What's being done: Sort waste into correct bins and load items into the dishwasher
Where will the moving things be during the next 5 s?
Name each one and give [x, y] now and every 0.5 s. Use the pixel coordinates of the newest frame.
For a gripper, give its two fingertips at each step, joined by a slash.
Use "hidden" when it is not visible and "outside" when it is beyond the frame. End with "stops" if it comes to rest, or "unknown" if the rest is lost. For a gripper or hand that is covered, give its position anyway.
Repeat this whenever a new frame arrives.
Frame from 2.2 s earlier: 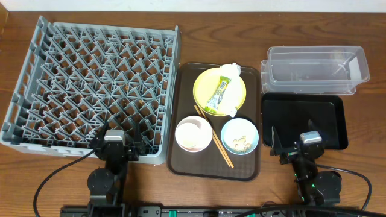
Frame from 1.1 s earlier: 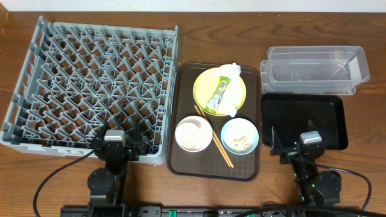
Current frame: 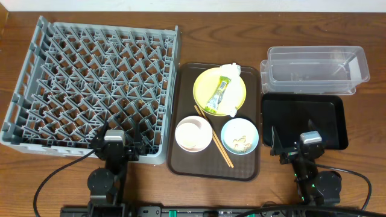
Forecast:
robot's left gripper: [109, 123]/[138, 124] [109, 123]/[138, 124] [109, 123]/[138, 124] [109, 123]/[138, 124] [109, 123]/[138, 124] [110, 124]/[138, 124] [105, 116]/[135, 116] stops
robot's right gripper: [273, 127]/[307, 121] [273, 127]/[307, 121] [273, 127]/[307, 121] [276, 126]/[309, 121] [278, 124]/[312, 120] [281, 125]/[315, 123] [283, 104]/[318, 102] [274, 88]/[307, 85] [250, 79]/[281, 73] [215, 82]/[239, 78] [208, 96]/[220, 95]

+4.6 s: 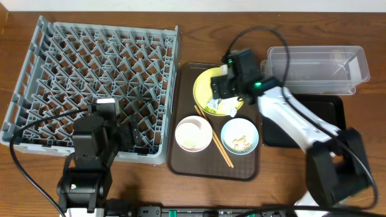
green and yellow snack wrapper: [218, 95] [217, 94] [237, 74] [286, 56] [311, 72] [313, 71] [315, 69] [315, 69] [315, 69] hidden hidden
crumpled white napkin: [230, 89] [230, 89] [230, 89] [230, 89] [230, 89] [230, 89] [230, 89] [281, 56] [315, 63] [307, 75] [307, 75]
robot's right gripper: [210, 86]/[233, 82] [211, 97]/[217, 96] [221, 87]/[221, 87] [296, 58]/[296, 58] [288, 38]/[304, 49] [224, 80]/[244, 80] [230, 95]/[233, 95] [258, 63]/[258, 63] [311, 56]/[315, 63] [273, 56]/[301, 68] [228, 115]/[247, 112]

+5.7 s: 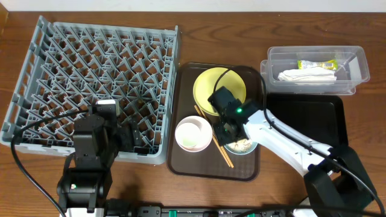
light blue bowl: [239, 136] [239, 136] [239, 128] hidden [283, 115] [286, 115] [288, 114] [303, 112] [300, 109] [277, 101] [252, 89]
rice and food scraps: [241, 139] [241, 139] hidden hidden [286, 121] [290, 122] [293, 127] [298, 127] [302, 126] stops
robot's right gripper: [219, 138]/[231, 135] [223, 138]/[226, 137] [227, 133]/[227, 133] [242, 101]/[242, 101] [270, 103]/[270, 103] [284, 106]/[284, 106] [291, 102]/[291, 102] [315, 103]/[315, 103] [311, 99]/[311, 99] [286, 93]/[286, 93] [242, 85]/[242, 85]

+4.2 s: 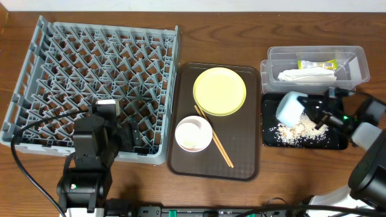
light blue bowl: [291, 108] [267, 96] [242, 84] [235, 86] [228, 88] [221, 90] stops
white cup: [189, 135] [189, 135] [189, 135] [189, 135] [189, 135] [189, 135] [191, 112] [192, 89] [194, 66] [183, 72] [174, 82]
robot's left gripper: [107, 119]/[136, 118] [107, 119]/[136, 118] [107, 119]/[136, 118] [107, 119]/[136, 118] [107, 119]/[136, 118] [107, 119]/[136, 118] [107, 119]/[136, 118] [108, 119]/[137, 118] [131, 92]/[157, 97] [169, 76]/[183, 95] [175, 75]/[184, 98]
robot's right gripper: [297, 98]/[297, 98] [274, 85]/[274, 85] [231, 84]/[231, 84] [211, 91]/[211, 91] [206, 104]/[212, 101] [197, 103]/[206, 99] [199, 131]/[203, 129] [201, 126]/[201, 126] [206, 63]/[206, 63] [193, 70]/[193, 70] [183, 79]/[183, 79]

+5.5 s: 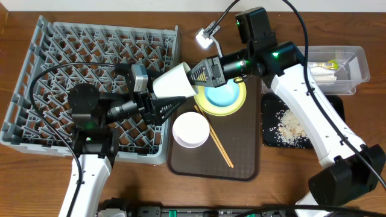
white cup: [175, 82] [171, 81] [137, 73] [110, 84] [103, 99] [107, 115] [115, 120] stops
robot's left gripper: [175, 75]/[184, 98] [174, 76]/[183, 97] [135, 74]/[147, 82] [107, 94]/[124, 89] [92, 118]/[112, 109] [100, 127]/[119, 118] [95, 126]/[120, 113] [130, 100]/[158, 99] [188, 112]/[210, 120] [202, 134]/[212, 139] [206, 134]/[208, 135]
robot's right gripper: [184, 80]/[184, 80] [184, 81]/[185, 80] [226, 63]/[233, 64] [263, 72]/[272, 73] [310, 78]/[320, 81] [310, 78]/[320, 81] [307, 77]/[323, 82] [300, 74]/[330, 84] stops

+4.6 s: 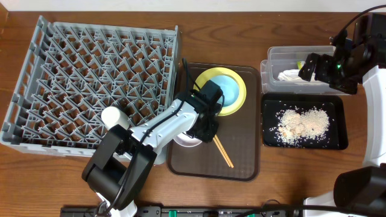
pale pink bowl: [189, 129] [188, 127] [181, 112] [154, 76] [135, 61] [124, 65] [122, 77] [118, 78] stops
robot's left gripper: [203, 135]/[210, 138] [206, 134]/[208, 135] [209, 120]/[210, 120] [165, 73]/[166, 73] [138, 57]/[139, 57] [124, 61]/[124, 61] [98, 78]/[100, 68] [98, 71]/[113, 60] [173, 65]/[196, 67] [215, 63]/[240, 72] [224, 88]/[241, 96]

